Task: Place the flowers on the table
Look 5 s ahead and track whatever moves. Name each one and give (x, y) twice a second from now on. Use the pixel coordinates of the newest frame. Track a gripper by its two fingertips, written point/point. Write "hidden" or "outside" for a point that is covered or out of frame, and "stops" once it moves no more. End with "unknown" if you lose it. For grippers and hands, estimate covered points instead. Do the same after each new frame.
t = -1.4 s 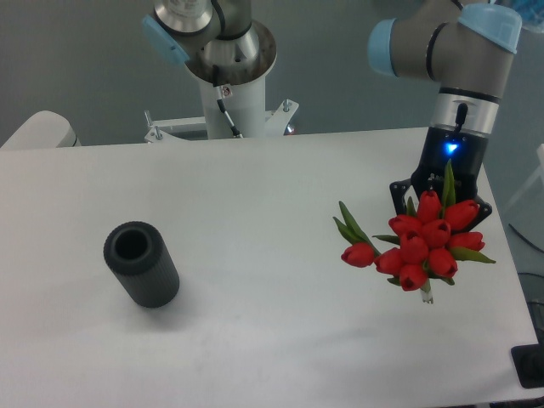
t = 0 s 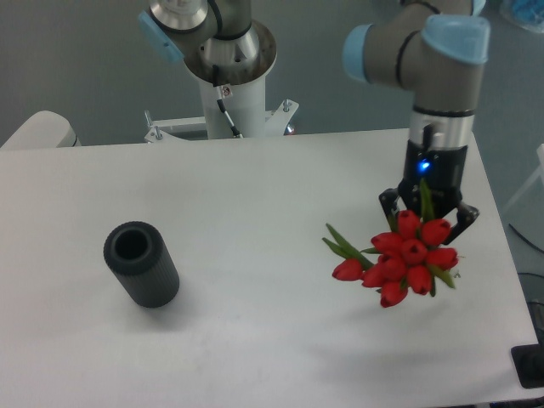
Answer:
red tulip bouquet: (401, 254) (361, 266) (332, 256) (309, 258) (305, 264) (322, 288) stops
gripper: (426, 262)/(415, 259) (386, 262)/(378, 258) (350, 249)/(344, 245) (325, 246)/(319, 242) (322, 254)/(314, 250) (347, 271)/(308, 250) (403, 281)/(355, 262) (480, 281)/(423, 259) (507, 248)/(455, 219) (517, 235)/(472, 202) (513, 237)/(469, 204)

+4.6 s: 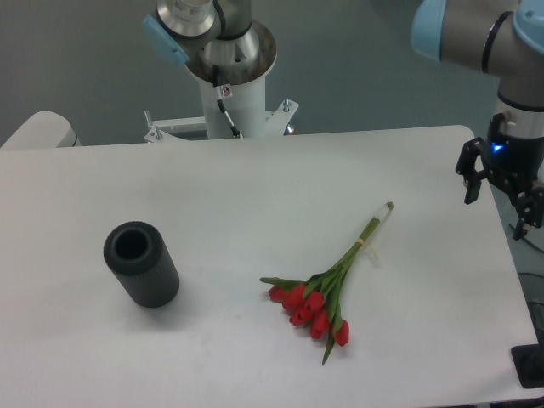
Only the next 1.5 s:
gripper: (519, 234)/(474, 201) (511, 239)/(467, 206) (506, 249)/(462, 215) (504, 250)/(461, 216)

